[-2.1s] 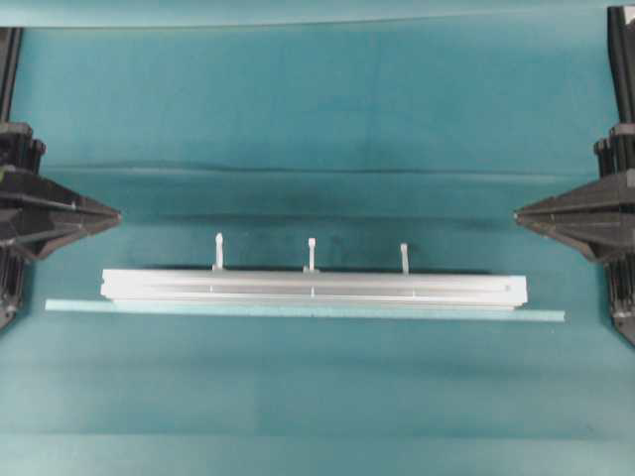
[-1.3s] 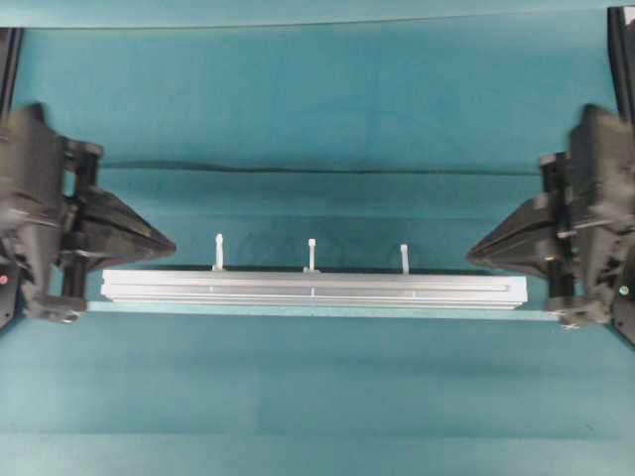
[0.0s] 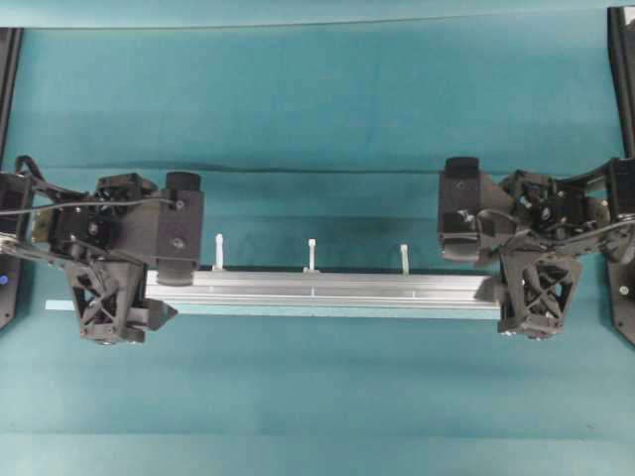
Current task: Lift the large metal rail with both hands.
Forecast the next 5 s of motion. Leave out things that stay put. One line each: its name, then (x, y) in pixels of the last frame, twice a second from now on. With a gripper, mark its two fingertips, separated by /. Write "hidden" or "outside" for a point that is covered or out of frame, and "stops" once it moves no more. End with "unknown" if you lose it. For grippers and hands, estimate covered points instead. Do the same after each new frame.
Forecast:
large silver metal rail: (314, 289) (314, 289) (314, 289) (314, 289) (314, 289) (314, 289) (314, 289) (314, 283) (315, 270) (314, 254) (314, 236)
left gripper: (179, 248)/(178, 312) (177, 241)/(173, 310) (188, 252)/(185, 311) (193, 256)/(191, 309) (196, 264)/(194, 313) (198, 269)/(196, 309) (197, 277)/(195, 301) (195, 271)/(193, 296) (184, 254)/(182, 283) (166, 236)/(164, 268) (151, 216)/(149, 250)
right gripper: (473, 262)/(474, 296) (450, 239)/(451, 307) (436, 254)/(437, 315) (429, 264)/(430, 318) (426, 268)/(427, 317) (428, 272)/(429, 312) (429, 280)/(429, 305) (433, 274)/(433, 300) (445, 258)/(445, 287) (462, 241)/(461, 273) (481, 221)/(480, 257)

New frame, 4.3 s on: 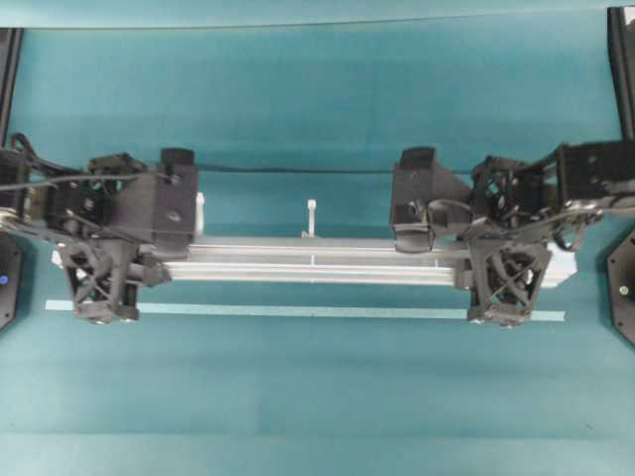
large silver metal rail: (314, 261) (314, 243) (314, 224) (311, 210) (317, 214) (321, 230) (317, 247) (313, 264) (313, 271) (313, 279) (314, 287)
left gripper: (172, 244)/(170, 275) (157, 223)/(155, 257) (142, 202)/(140, 239) (129, 186)/(127, 225) (140, 188)/(138, 227) (159, 206)/(157, 241) (172, 227)/(170, 259) (186, 248)/(184, 276) (190, 256)/(188, 283) (194, 265)/(192, 291) (197, 274)/(195, 300)
right gripper: (455, 248)/(454, 279) (474, 228)/(473, 262) (493, 209)/(492, 246) (502, 194)/(500, 234) (500, 198)/(498, 238) (484, 216)/(482, 253) (461, 235)/(460, 267) (439, 253)/(438, 282) (434, 261)/(433, 289) (429, 270)/(428, 297) (427, 277)/(426, 302)

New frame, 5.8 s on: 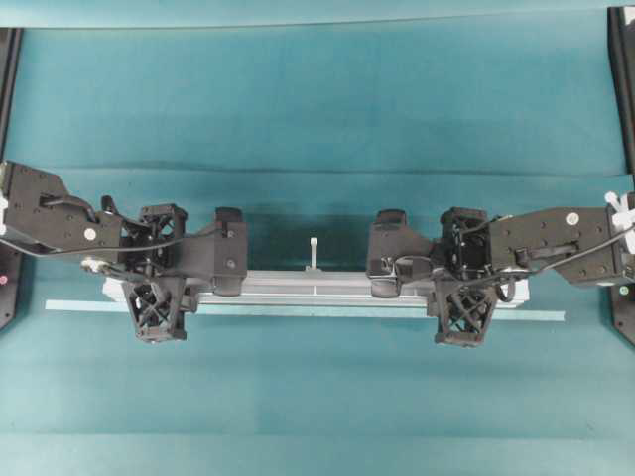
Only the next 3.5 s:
left gripper: (199, 276)/(197, 301) (198, 276)/(196, 301) (196, 275)/(194, 302) (192, 264)/(189, 312) (192, 256)/(189, 313) (187, 241)/(186, 303) (181, 231)/(179, 290) (177, 204)/(176, 268)
right gripper: (428, 279)/(427, 304) (427, 279)/(426, 305) (427, 278)/(425, 306) (423, 266)/(421, 317) (422, 254)/(420, 311) (428, 234)/(424, 296) (450, 216)/(444, 277) (477, 201)/(472, 263)

